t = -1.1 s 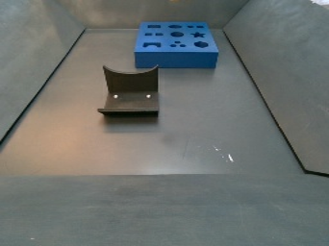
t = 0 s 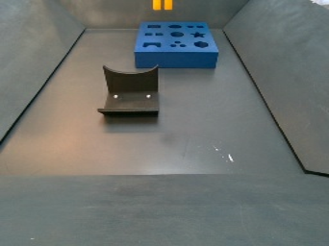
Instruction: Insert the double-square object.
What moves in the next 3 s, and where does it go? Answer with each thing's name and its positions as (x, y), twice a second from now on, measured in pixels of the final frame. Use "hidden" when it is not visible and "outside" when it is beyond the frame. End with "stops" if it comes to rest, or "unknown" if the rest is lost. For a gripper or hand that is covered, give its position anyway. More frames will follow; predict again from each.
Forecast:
yellow double-square peg: (162, 4) (157, 9) (154, 14) (153, 16) (152, 16) stops

